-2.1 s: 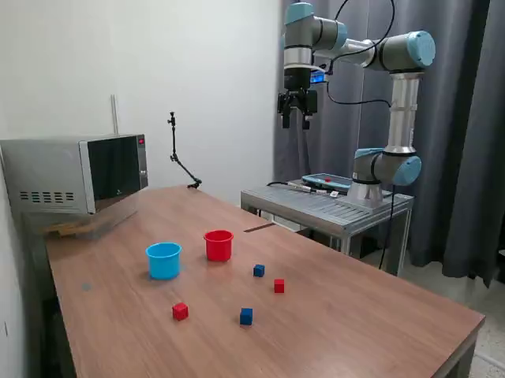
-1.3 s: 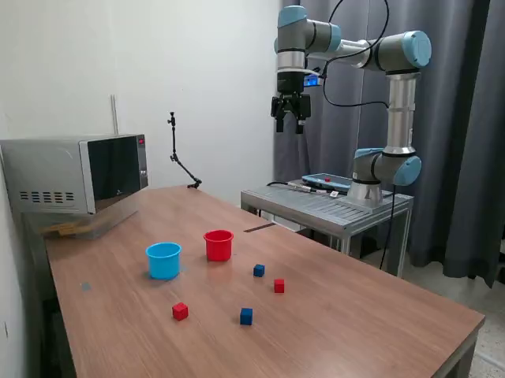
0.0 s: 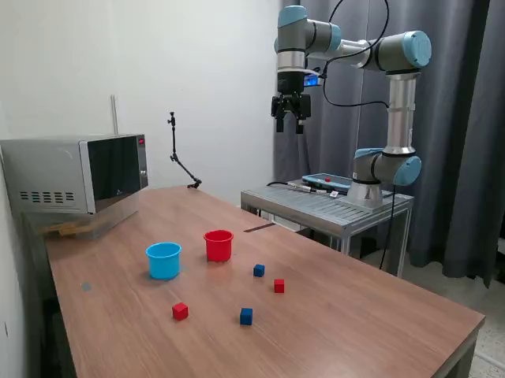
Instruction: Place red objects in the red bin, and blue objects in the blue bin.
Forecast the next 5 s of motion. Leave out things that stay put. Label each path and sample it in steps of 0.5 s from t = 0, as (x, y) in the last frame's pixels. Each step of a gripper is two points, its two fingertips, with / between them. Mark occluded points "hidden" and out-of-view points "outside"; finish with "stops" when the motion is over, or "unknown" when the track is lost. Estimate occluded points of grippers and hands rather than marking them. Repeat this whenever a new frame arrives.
gripper: (281, 132)/(299, 133) (281, 132)/(299, 133) (281, 132)/(299, 133) (281, 131)/(299, 133) (281, 131)/(299, 133) (280, 131)/(299, 133) (280, 131)/(299, 133) (279, 132)/(298, 134) (272, 128)/(290, 130) (267, 126)/(285, 127) (256, 133)/(275, 135)

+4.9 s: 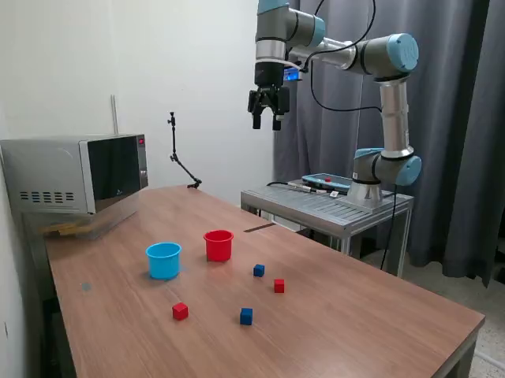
gripper: (257, 129)/(276, 130) (252, 152)/(272, 155) (249, 174)/(270, 179) (238, 195)/(260, 201) (229, 209)/(252, 216) (220, 221)/(244, 229) (203, 237)/(226, 247) (192, 250)/(215, 261) (188, 262)/(213, 273) (187, 273)/(209, 287) (189, 287)/(210, 302)

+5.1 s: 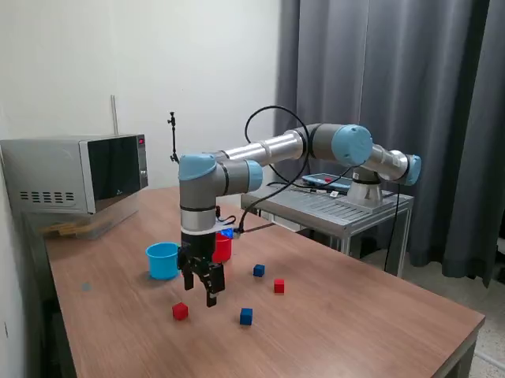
gripper: (190, 290)/(212, 305) (192, 295)/(216, 309) (189, 293)/(212, 308) (184, 289)/(206, 304) (178, 287)/(200, 301) (180, 296)/(202, 311) (175, 297)/(198, 312) (176, 299)/(199, 315) stops

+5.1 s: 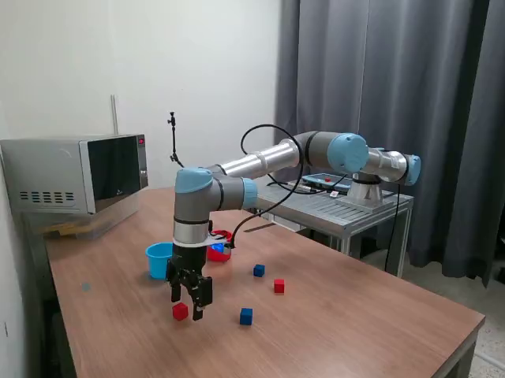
red cube: (180, 311) (180, 311) (180, 311) (180, 311) (180, 311) (181, 312) (182, 314) (179, 305) (179, 286) (182, 261) (189, 240)
gripper: (177, 302)/(197, 318) (177, 302)/(197, 318) (180, 304)/(200, 321) (175, 302)/(196, 318) (174, 301)/(195, 318) (175, 301)/(195, 318) (184, 314)/(184, 314) (182, 310)/(182, 310) (177, 286)/(177, 286) (182, 261)/(182, 261) (190, 239)/(190, 239)

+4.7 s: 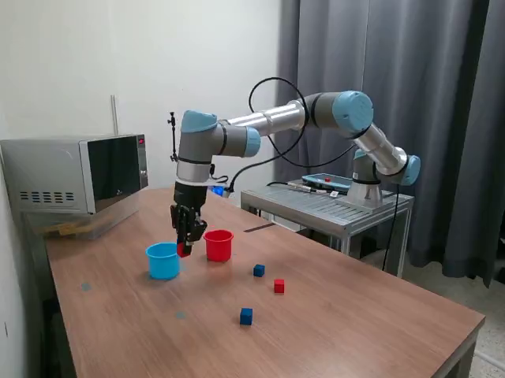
red cube: (184, 250) (193, 234) (195, 223) (200, 210) (210, 199) (225, 199) (238, 209) (242, 221) (241, 228) (231, 223) (228, 221)
gripper: (184, 251)/(184, 251) (193, 234)/(193, 234) (195, 222)/(195, 222) (200, 209)/(200, 209) (210, 199)/(210, 199) (225, 198)/(225, 198) (239, 210)/(239, 210) (242, 222)/(242, 222) (240, 229)/(240, 229) (231, 224)/(231, 224) (227, 221)/(227, 221)

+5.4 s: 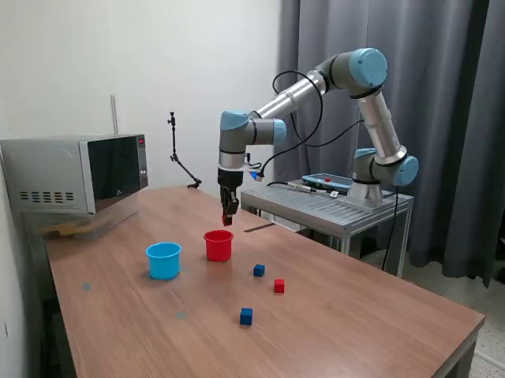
gripper: (227, 221)/(227, 221) (226, 221)/(226, 221) (225, 220)/(225, 220) (225, 220)/(225, 220) (223, 214)/(227, 222) (222, 210)/(229, 223) (238, 218)/(249, 231) (264, 229)/(283, 243) (278, 233)/(301, 246) (278, 227)/(304, 240) (274, 227)/(300, 242)

